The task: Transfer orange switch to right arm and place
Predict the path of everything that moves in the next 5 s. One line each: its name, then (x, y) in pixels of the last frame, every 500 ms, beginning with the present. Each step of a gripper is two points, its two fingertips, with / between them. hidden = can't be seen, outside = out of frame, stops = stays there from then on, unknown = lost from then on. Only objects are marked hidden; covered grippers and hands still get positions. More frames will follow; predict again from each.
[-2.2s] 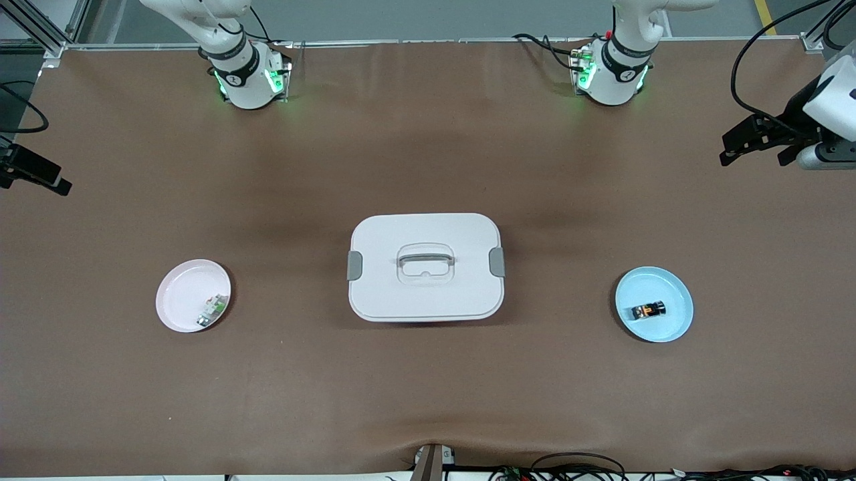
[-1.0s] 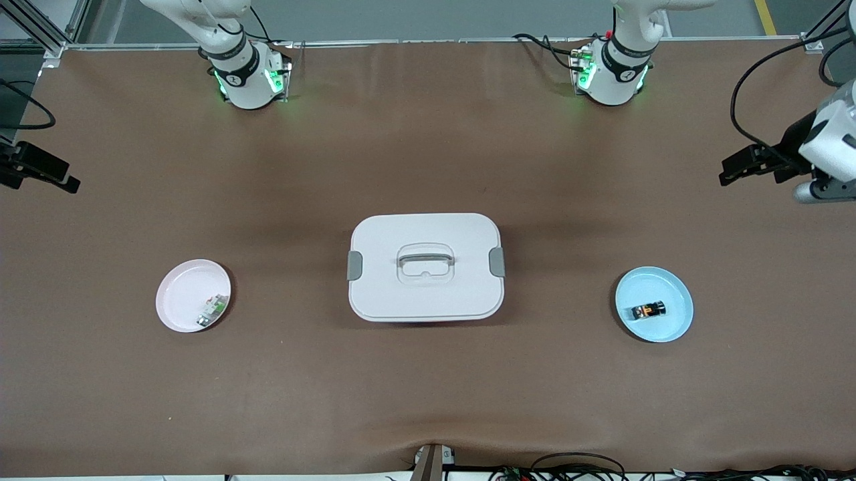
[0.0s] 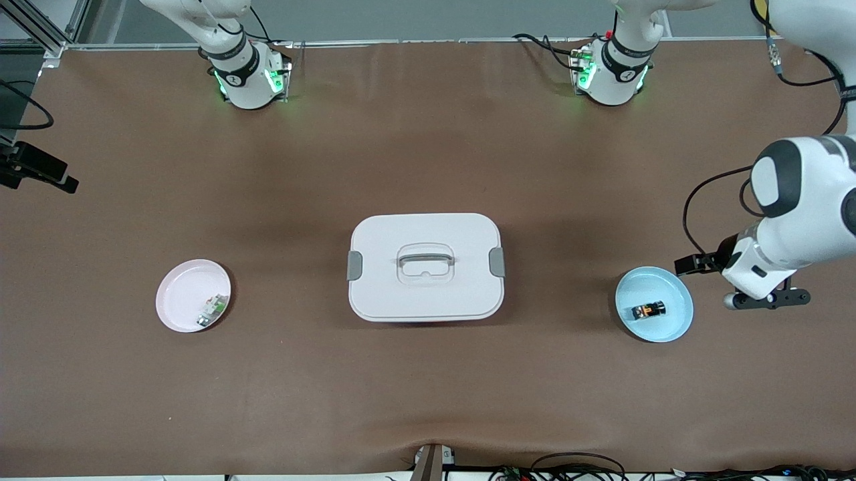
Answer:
robot's left gripper: (678, 273)/(719, 269) (659, 299)/(696, 290) (651, 309)/(688, 301) (638, 310)/(675, 304) (636, 311)/(673, 305) (634, 312)/(670, 307) (631, 313)/(667, 308) (630, 317)/(665, 311) (630, 317)/(665, 311) stops

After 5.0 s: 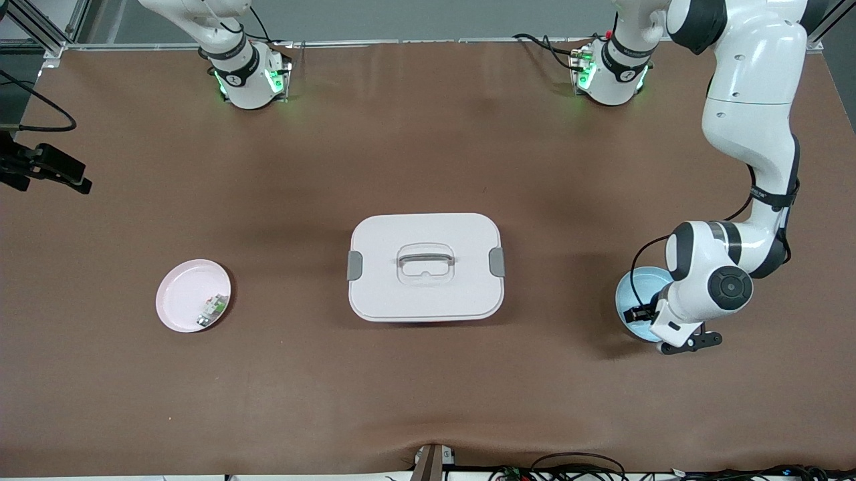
orange and black switch: (649, 311) (647, 315) (653, 325) (654, 330) (651, 334) (610, 339) (560, 329) (497, 295) (417, 258) (361, 230) (343, 222)
robot's left gripper: (632, 317)/(658, 311) (633, 320)/(659, 312) (643, 330)/(666, 316) (648, 340)/(661, 319) (648, 348)/(649, 320) (607, 355)/(604, 322) (561, 346)/(557, 311) (496, 313)/(492, 276) (411, 268)/(405, 233) (365, 245)/(357, 211) (346, 238)/(342, 206)
robot's right gripper: (30, 186)/(87, 188) (27, 187)/(85, 190) (27, 187)/(84, 190) (24, 187)/(81, 190) (19, 185)/(77, 190) (2, 182)/(59, 188) outside/(52, 186) (20, 169)/(71, 169) (82, 170)/(116, 157) (175, 174)/(206, 151) (213, 188)/(242, 164)

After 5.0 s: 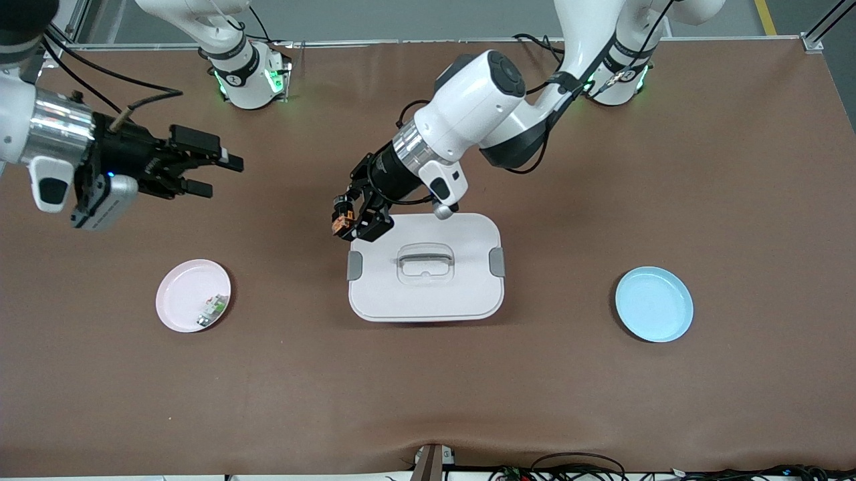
robot's right gripper: (215, 190)/(243, 166) (257, 224)/(288, 203) (290, 234)/(323, 214) (310, 234)/(342, 216) (316, 229)/(348, 213) (321, 227)/(353, 211) (325, 228)/(358, 210) (324, 230)/(357, 211) (339, 226)/(356, 216) stops

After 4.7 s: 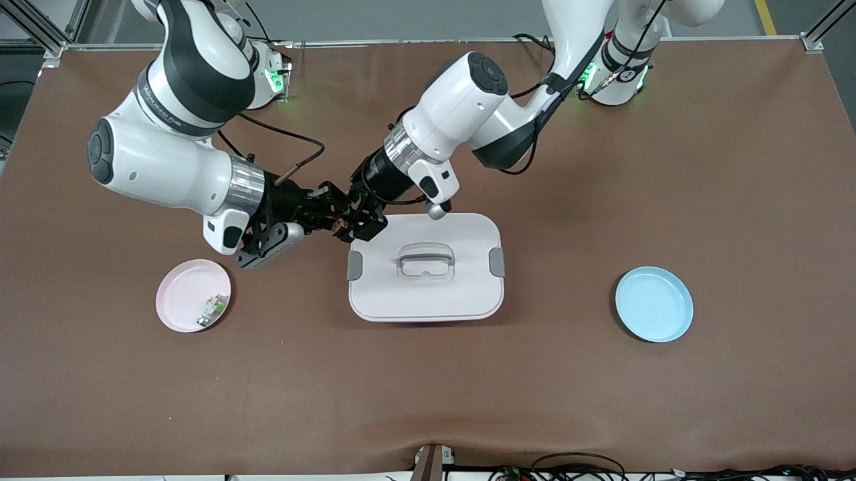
orange and black switch: (340, 222) (338, 226) (311, 236) (256, 249) (212, 259) (197, 267) (187, 276) (184, 282) (183, 287) stops
robot's left gripper: (344, 239)/(343, 208) (347, 242)/(344, 203) (431, 298)/(414, 255) (542, 333)/(512, 288) (600, 341)/(569, 295) (633, 334)/(611, 288) (656, 305)/(650, 262) (674, 284)/(681, 248) (671, 267)/(694, 242) (673, 258)/(705, 238) (688, 239)/(732, 228)
robot's right gripper: (340, 226)/(356, 216) (339, 228)/(354, 219) (305, 238)/(320, 225) (246, 254)/(260, 237) (205, 268)/(215, 250) (176, 288)/(184, 270) (175, 296)/(181, 279) (167, 301)/(174, 285) (176, 302)/(182, 287) stops

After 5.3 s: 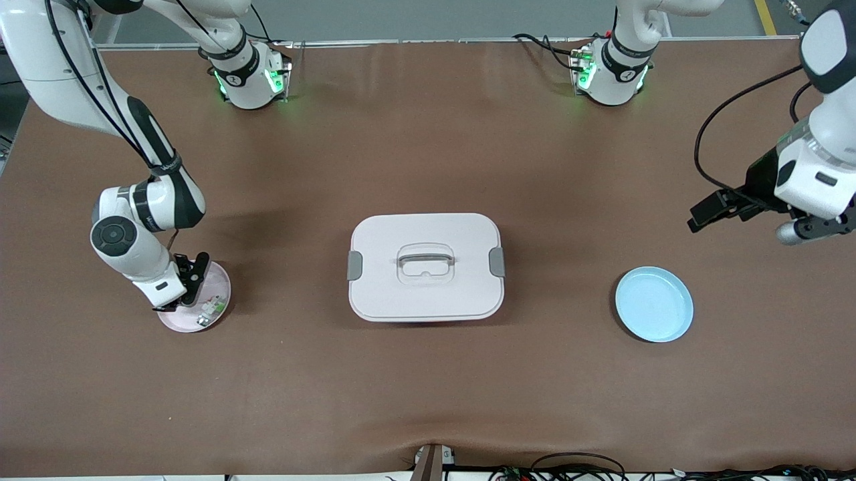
robot's left gripper: (693, 227)/(738, 217) (728, 202)/(779, 193) (750, 198)/(804, 192) (743, 190)/(796, 184) (739, 187)/(792, 182) (738, 190)/(791, 184) (731, 197)/(784, 192) (723, 207)/(776, 203) (728, 228)/(783, 225) (729, 222)/(783, 218) (726, 205)/(779, 200)
robot's right gripper: (177, 304)/(184, 285) (173, 310)/(185, 277) (146, 309)/(163, 275) (110, 290)/(140, 256) (49, 272)/(96, 249) (33, 244)/(85, 235) (30, 219)/(83, 218) (0, 200)/(55, 205) (29, 195)/(81, 198) (29, 196)/(83, 198) (16, 190)/(71, 195)

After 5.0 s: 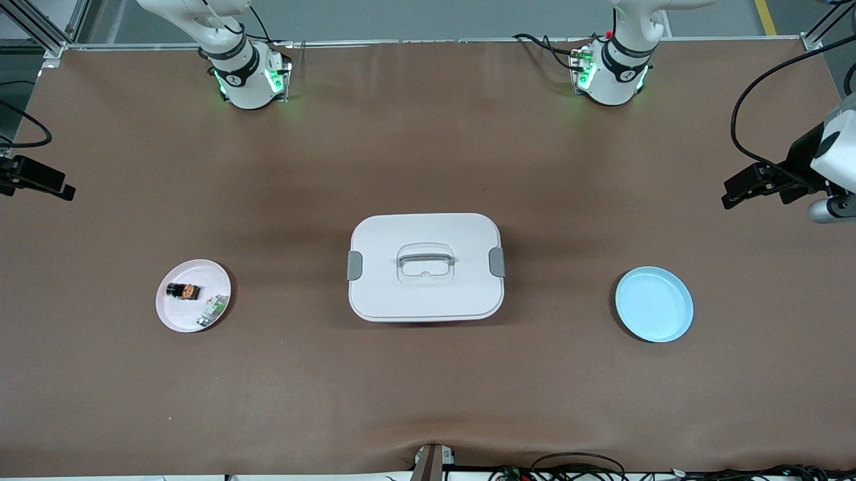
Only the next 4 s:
robot's left gripper: (726, 204)/(779, 200) (718, 200)/(770, 196) (715, 193)/(766, 189) (720, 176)/(772, 172) (715, 186)/(767, 182) (716, 182)/(768, 180) (713, 181)/(766, 179) (709, 173)/(761, 171) (712, 174)/(764, 172)

